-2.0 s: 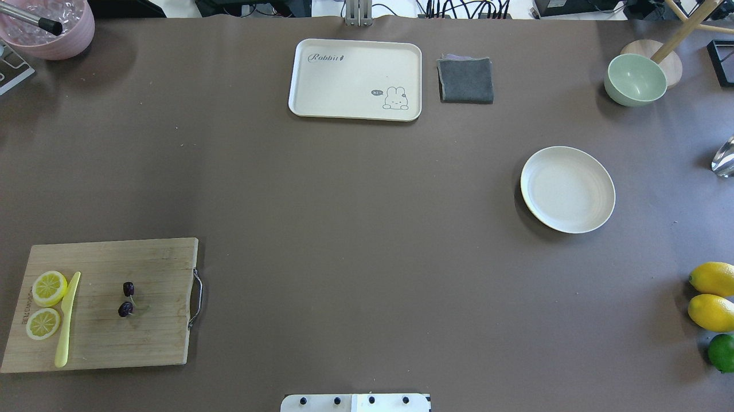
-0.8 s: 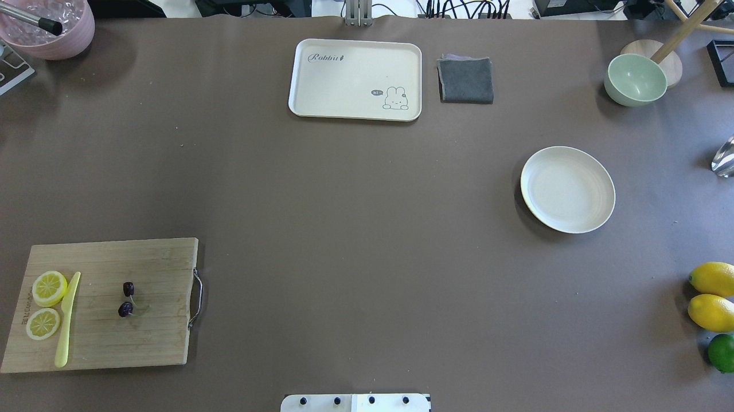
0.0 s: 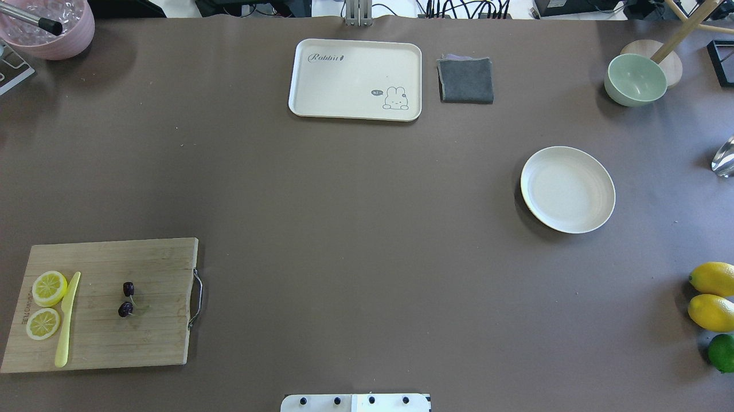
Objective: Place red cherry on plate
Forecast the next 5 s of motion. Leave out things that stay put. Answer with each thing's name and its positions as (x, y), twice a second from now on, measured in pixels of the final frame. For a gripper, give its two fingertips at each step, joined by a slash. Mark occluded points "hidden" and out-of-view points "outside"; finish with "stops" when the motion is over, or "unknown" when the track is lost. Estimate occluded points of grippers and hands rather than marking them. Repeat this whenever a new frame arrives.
round white plate: (568, 190) (568, 190) (568, 190) (566, 190) (561, 191) (528, 188) (464, 183) (381, 207) (346, 224) (334, 237) (331, 240)
robot's right gripper: outside (712, 156)/outside (646, 175)/(684, 173) (602, 188)/(633, 189) (603, 191)/(612, 191) (588, 181)/(590, 181) (511, 181)/(512, 182) (417, 213)/(418, 213) (389, 243)/(391, 244) (383, 238)/(389, 239) (397, 188)/(436, 196)

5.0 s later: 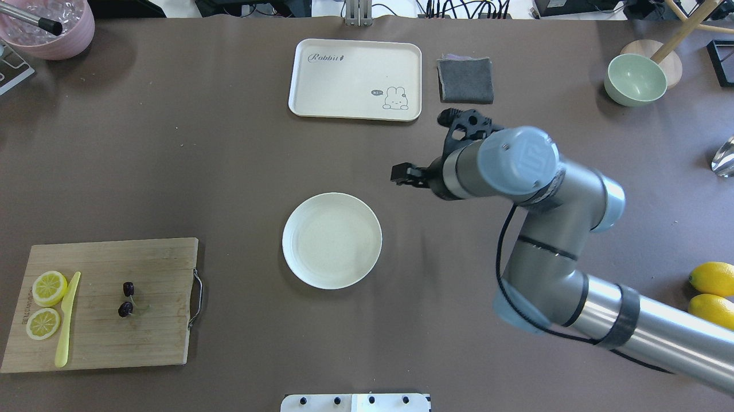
pair of dark red cherries: (127, 300) (127, 300) (127, 300) (127, 300) (127, 300) (126, 300) (124, 300) (124, 298) (188, 270) (238, 259) (287, 251)
robot's left gripper: outside outside (56, 233)/(98, 233) (102, 276)/(139, 282) (113, 299)/(137, 304) (118, 309)/(136, 313) (117, 313)/(126, 315) (124, 306)/(127, 307) (180, 279)/(183, 279) (280, 247)/(283, 247) (315, 234)/(326, 233)
robot's right gripper: (400, 186)/(439, 194) (510, 138)/(555, 143) (648, 129)/(694, 125) (718, 148)/outside (726, 151)/outside (726, 151)/outside (727, 152)/outside (728, 154)/outside outside outside outside

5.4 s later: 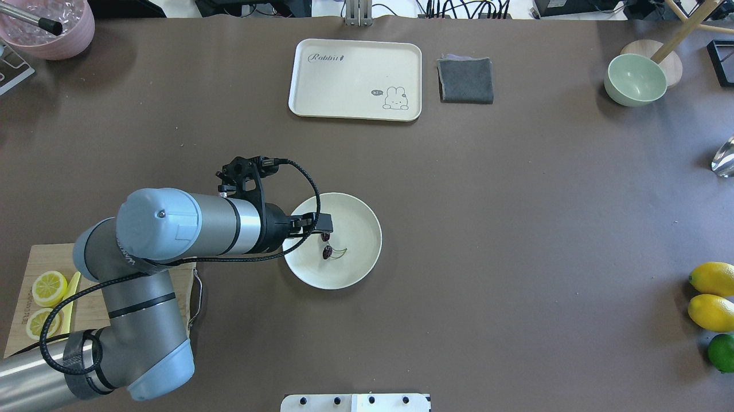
robot's left gripper: (290, 231)/(326, 225) (192, 189)/(237, 186) (19, 156)/(71, 157) outside outside outside outside stops

